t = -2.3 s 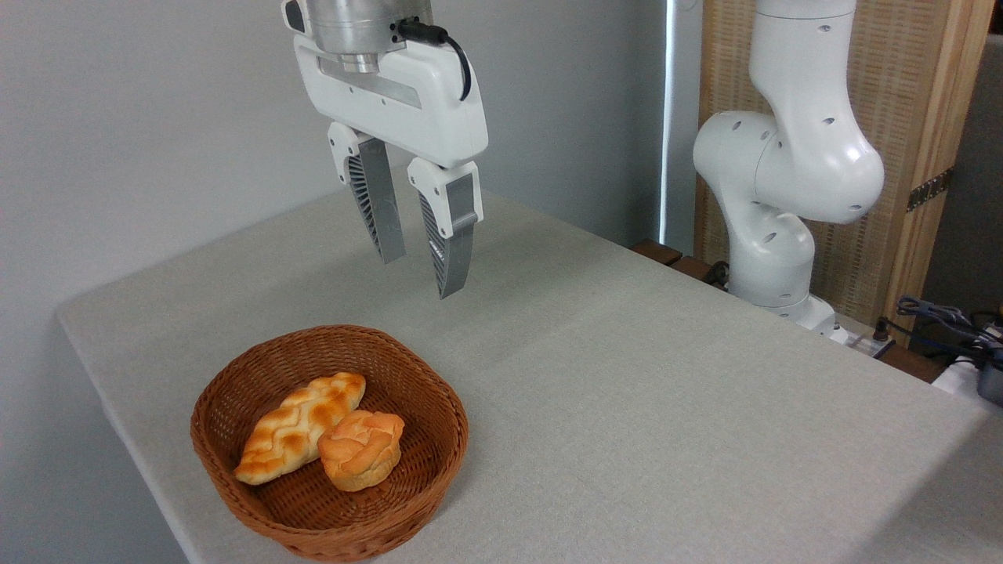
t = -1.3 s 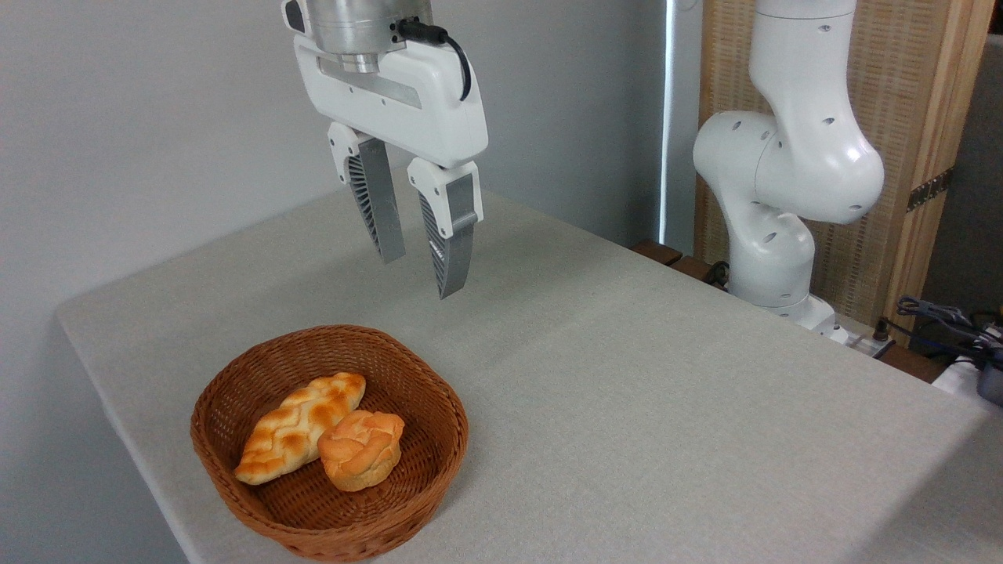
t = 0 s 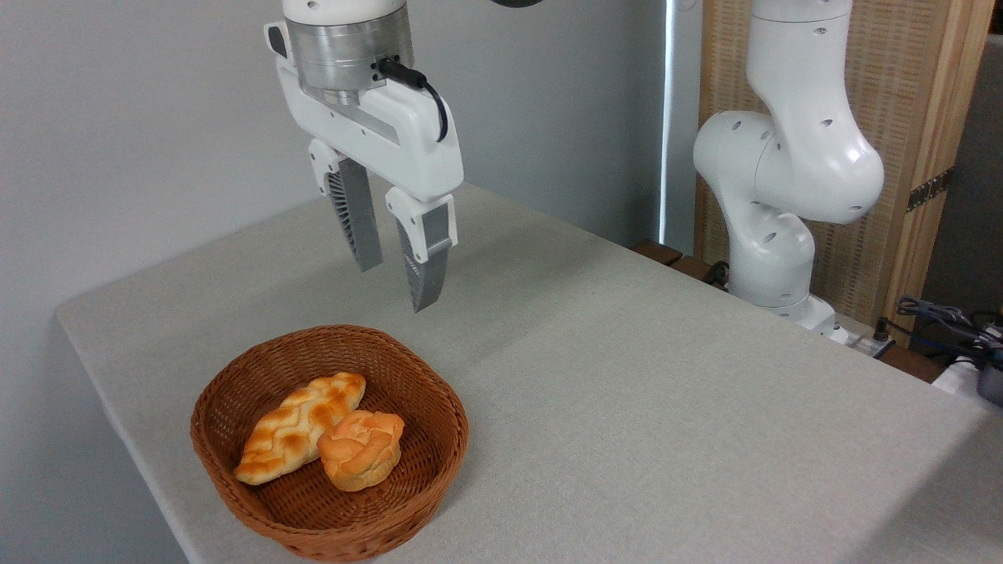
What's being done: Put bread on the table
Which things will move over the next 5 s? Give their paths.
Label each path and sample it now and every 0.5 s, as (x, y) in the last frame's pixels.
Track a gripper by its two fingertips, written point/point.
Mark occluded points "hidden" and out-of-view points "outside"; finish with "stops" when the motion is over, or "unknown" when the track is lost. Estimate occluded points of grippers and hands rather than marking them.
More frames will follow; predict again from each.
round orange bread bun: (360, 450) (360, 450) (360, 450) (360, 450) (360, 450) (360, 450) (359, 450) (358, 450) (356, 450) (353, 431) (346, 373)
robot gripper: (370, 268)/(423, 309) (335, 326)/(387, 373) (352, 346)/(394, 396) (360, 369)/(394, 422) (355, 392)/(385, 446) (355, 406)/(382, 458) (361, 414)/(387, 464) (365, 421)/(391, 468) (367, 428)/(387, 466) (366, 410)/(386, 444) (361, 353)/(381, 385)

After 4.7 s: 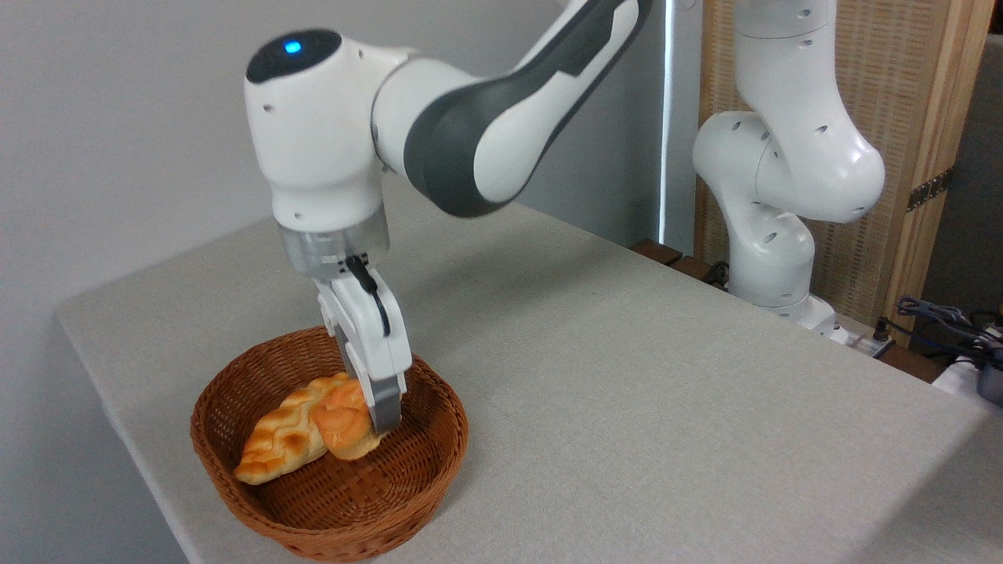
round orange bread bun: (351, 418) (343, 343) (390, 284) (425, 296) (438, 314) (448, 332) (445, 343) stops
robot gripper: (365, 396)/(386, 429) (359, 324)/(378, 356) (403, 271)/(417, 298) (434, 282)/(447, 309) (440, 294)/(453, 322) (443, 301)/(456, 332) (426, 282)/(444, 323) (382, 243)/(411, 287) (367, 241)/(404, 281) (355, 240)/(399, 276) (357, 244)/(402, 278)

